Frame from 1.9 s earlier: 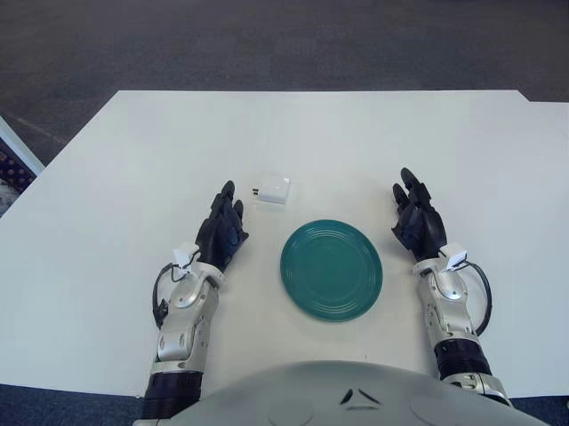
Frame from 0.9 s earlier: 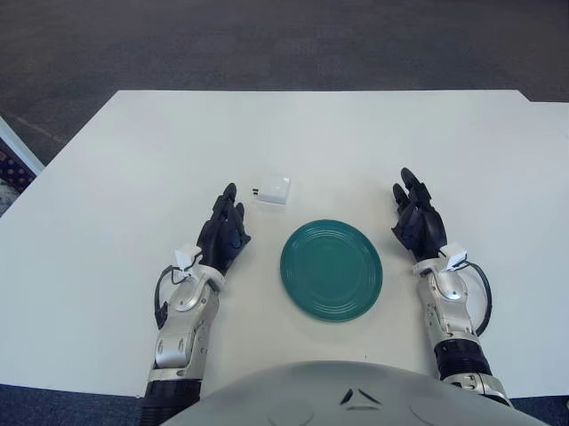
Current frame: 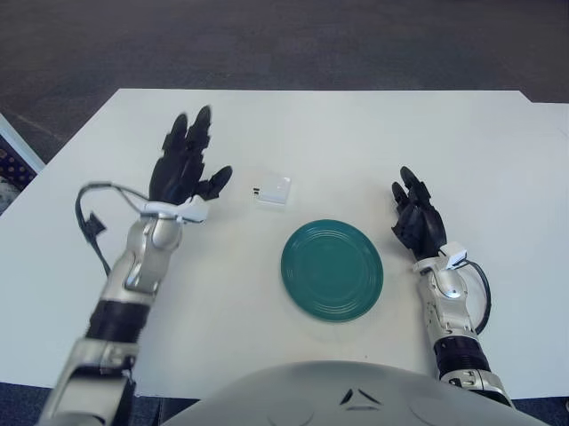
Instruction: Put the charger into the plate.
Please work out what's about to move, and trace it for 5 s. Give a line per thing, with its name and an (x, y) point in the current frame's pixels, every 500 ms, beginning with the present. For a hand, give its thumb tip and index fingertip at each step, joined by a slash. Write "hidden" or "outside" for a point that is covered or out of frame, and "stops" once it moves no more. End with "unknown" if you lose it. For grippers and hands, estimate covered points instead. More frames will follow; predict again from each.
left robot hand: (229, 169)/(207, 107) (254, 178)/(255, 120) (268, 192)/(290, 140) (268, 206)/(297, 160) (270, 206)/(294, 163) (271, 207)/(290, 165) (275, 204)/(287, 167) (281, 198)/(286, 167) (280, 198)/(286, 167) (276, 198)/(286, 166) (269, 197)/(283, 165)
right robot hand: (395, 183)/(404, 168) (394, 182)/(403, 167) (395, 181)/(403, 166) (396, 181)/(404, 165) (397, 181)/(404, 166) (398, 182)/(404, 167) (398, 182)/(405, 167) (398, 183)/(405, 169) (398, 185)/(406, 170) (400, 186)/(410, 171) (406, 187)/(417, 172)

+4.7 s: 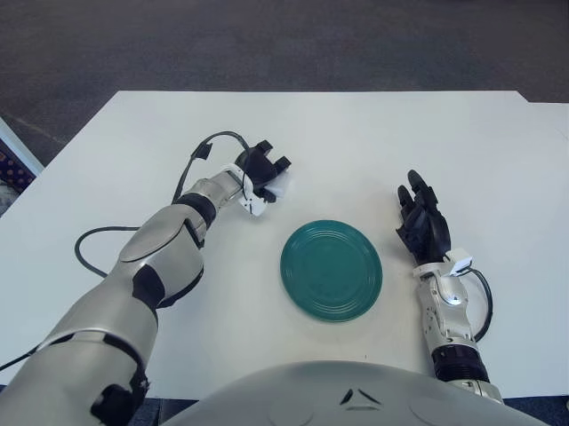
white charger: (274, 182) (267, 181) (266, 182) (290, 140) (317, 167) (328, 207) (331, 239) (333, 258) stops
left robot hand: (275, 199)/(287, 166) (266, 196)/(281, 165) (265, 196)/(277, 166) (289, 162)/(303, 125) (311, 189)/(334, 151) (319, 227)/(351, 191) (322, 254)/(362, 225) (322, 266)/(366, 246) (321, 264)/(365, 245) (321, 265)/(365, 247) (318, 268)/(360, 239)
right robot hand: (401, 186)/(412, 171) (410, 187)/(421, 172) (411, 186)/(422, 171) (411, 185)/(422, 171) (412, 187)/(423, 172) (413, 190)/(423, 175) stops

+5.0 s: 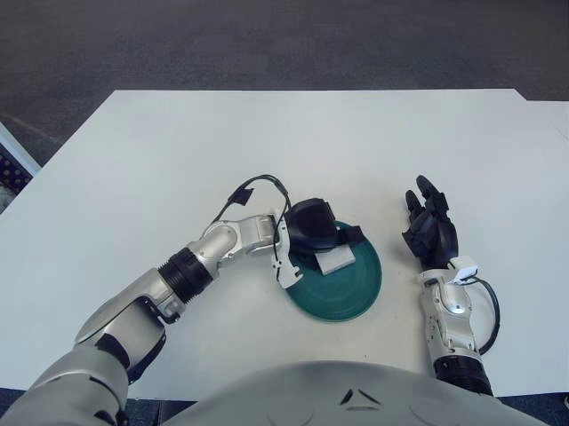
white charger: (333, 254) (332, 263) (327, 263) stops
green plate: (331, 271) (327, 250) stops
left robot hand: (318, 268)/(360, 239) (307, 280)/(357, 251) (306, 285)/(363, 251) (305, 286)/(362, 249) (305, 274)/(364, 230) (318, 231)/(368, 175) (298, 175)/(321, 121) (275, 137)/(276, 99) (261, 154)/(251, 133) (256, 176)/(247, 157) (260, 189)/(253, 171)
right robot hand: (409, 191)/(420, 177) (407, 189)/(419, 175) (407, 189)/(419, 175) (407, 189)/(419, 175) (406, 188)/(418, 174) (404, 185)/(415, 170) (405, 185)/(416, 171) (406, 186)/(415, 171) (402, 187)/(412, 173) (397, 191)/(407, 176) (392, 194)/(403, 179)

